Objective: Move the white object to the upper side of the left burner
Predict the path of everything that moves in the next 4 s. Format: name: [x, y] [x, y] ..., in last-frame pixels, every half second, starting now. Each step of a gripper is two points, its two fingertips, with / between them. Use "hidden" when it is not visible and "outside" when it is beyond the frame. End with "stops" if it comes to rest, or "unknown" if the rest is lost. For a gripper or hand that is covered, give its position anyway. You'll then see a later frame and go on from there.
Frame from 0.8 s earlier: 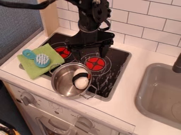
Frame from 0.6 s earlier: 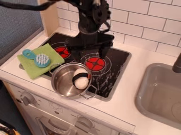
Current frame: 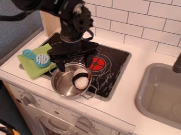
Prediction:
white sushi toy with black band: [81, 79] [81, 79] [80, 80] [82, 79] [81, 60] [76, 45] [69, 36] [67, 38] [66, 38]
steel pot: [72, 81] [73, 81] [76, 81] [77, 81] stops
black robot gripper: [63, 71]/[88, 67] [68, 83]/[91, 80] [71, 88]/[90, 85] [74, 88]/[91, 85] [74, 70]/[90, 66] [70, 54]/[85, 51] [64, 44]/[78, 41] [62, 46]/[77, 42] [59, 47]/[76, 43]

